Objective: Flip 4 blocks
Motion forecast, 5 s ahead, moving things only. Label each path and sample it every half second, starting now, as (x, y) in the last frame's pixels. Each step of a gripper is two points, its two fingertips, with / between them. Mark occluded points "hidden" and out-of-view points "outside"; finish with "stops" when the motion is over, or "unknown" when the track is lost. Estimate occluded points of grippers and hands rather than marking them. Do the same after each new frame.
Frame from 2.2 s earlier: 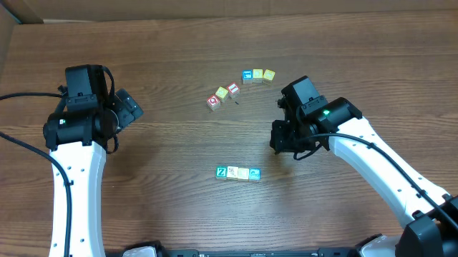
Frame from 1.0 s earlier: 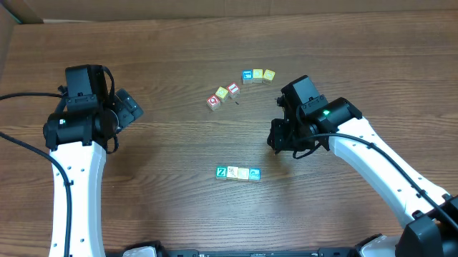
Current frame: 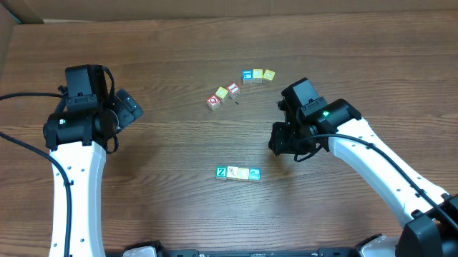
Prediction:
robot's left gripper: (96, 134)/(128, 108) (96, 134)/(128, 108) (96, 134)/(128, 108) (96, 134)/(128, 108) (96, 134)/(128, 108) (117, 125)/(140, 106) (189, 130)/(189, 130) (199, 148)/(199, 148) (201, 160)/(201, 160) (203, 166)/(203, 166) (197, 173)/(197, 173)
robot's right gripper: (271, 146)/(281, 147) (269, 144)/(280, 144) (269, 144)/(280, 144) (269, 145)/(281, 145) (274, 151)/(284, 152) (278, 161)/(286, 162) (279, 164)/(279, 164) (277, 162)/(277, 162) (273, 167)/(273, 167) stops

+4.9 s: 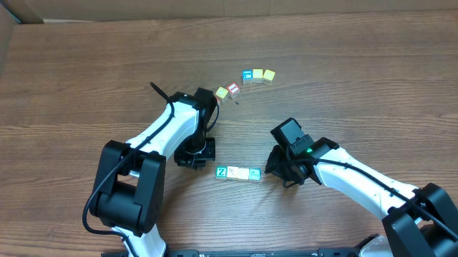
green Z block: (221, 173) (221, 173) (221, 173) (221, 173) (220, 172) (219, 171) (220, 168) (221, 165) (221, 161) (222, 158) (223, 156)
pale yellow block: (243, 174) (243, 174) (243, 174) (243, 174) (242, 174) (241, 174) (241, 173) (240, 172) (239, 171) (237, 173) (232, 176)
blue letter block: (255, 175) (255, 175) (255, 175) (255, 175) (253, 175) (252, 176) (252, 176) (251, 177) (249, 177) (245, 180) (237, 186)
robot's left gripper: (198, 170)/(198, 170) (197, 166)/(197, 166) (206, 167)/(206, 167) (209, 171)/(209, 171) (210, 171)/(210, 171) (211, 171)/(211, 171) (213, 165)/(213, 165) (214, 159)/(214, 159) (214, 156)/(214, 156) (216, 152)/(216, 152) (219, 148)/(219, 148)
robot's right gripper: (275, 169)/(275, 169) (274, 167)/(274, 167) (271, 170)/(271, 170) (266, 170)/(266, 170) (260, 174)/(260, 174) (260, 174)/(260, 174) (260, 175)/(260, 175) (259, 176)/(260, 177) (258, 178)/(260, 179) (255, 182)/(255, 182) (242, 190)/(242, 190)

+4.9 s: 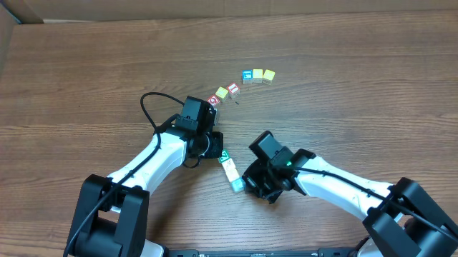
robot's left gripper: (218, 148)/(218, 148) (220, 146)/(220, 146) (209, 119)/(209, 119) (197, 138)/(197, 138) (207, 151)/(207, 151) (213, 154)/(213, 154) stops
robot's right gripper: (247, 190)/(247, 190) (237, 191)/(237, 191) (243, 167)/(243, 167) (256, 145)/(256, 145) (247, 153)/(247, 153) (248, 155)/(248, 155) stops

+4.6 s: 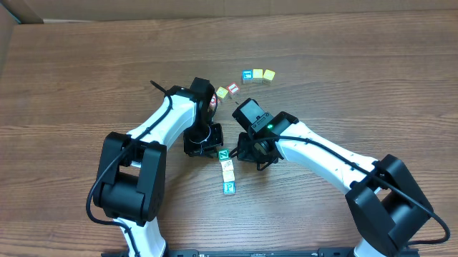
robot's left gripper: (215, 156)/(215, 156) (215, 158)/(215, 158) (216, 158)/(216, 158) (217, 157)/(217, 157) (219, 160)/(219, 160) (210, 157)/(210, 157) (215, 164)/(215, 164) (218, 164)/(218, 164) (219, 164)/(219, 164) (217, 163)/(217, 163) (193, 164)/(193, 164)
robot's right gripper: (249, 156)/(249, 156) (249, 156)/(249, 156) (249, 156)/(249, 156) (249, 156)/(249, 156) (249, 156)/(249, 156) (249, 156)/(249, 156) (249, 156)/(249, 156) (249, 156)/(249, 156) (249, 156)/(249, 156) (249, 156)/(250, 156) (256, 156)/(259, 156)

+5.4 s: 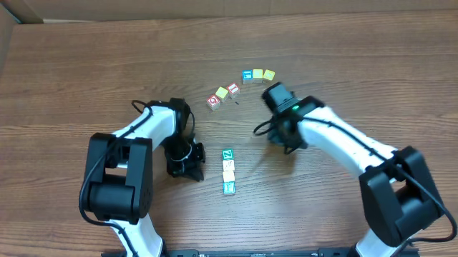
robot's left gripper: (201, 180)/(201, 179) (207, 175)/(207, 175) (209, 171)/(209, 171) (211, 174)/(211, 174) (216, 175)/(216, 175) (221, 175)/(221, 175) (217, 181)/(217, 181) (218, 187)/(218, 187) (221, 187)/(221, 187) (221, 186)/(221, 186) (204, 152)/(204, 152)
robot's right gripper: (283, 138)/(287, 139) (308, 135)/(315, 137) (303, 130)/(334, 142) (303, 128)/(333, 140) (303, 128)/(333, 140) (303, 128)/(333, 140) (303, 128)/(333, 140) (303, 128)/(333, 140) (303, 128)/(333, 140) (303, 128)/(333, 140) (299, 125)/(321, 135)

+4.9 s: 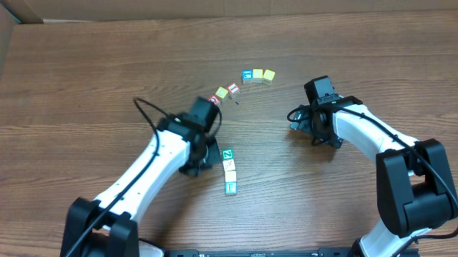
robot's left gripper: (206, 167)/(206, 167) (201, 155)/(201, 155) (214, 169)/(214, 169) (219, 166)/(219, 166) (219, 166)/(219, 166) (221, 166)/(221, 166) (215, 161)/(215, 161) (217, 156)/(217, 156) stops
robot's right gripper: (299, 124)/(329, 136) (294, 136)/(294, 136) stops

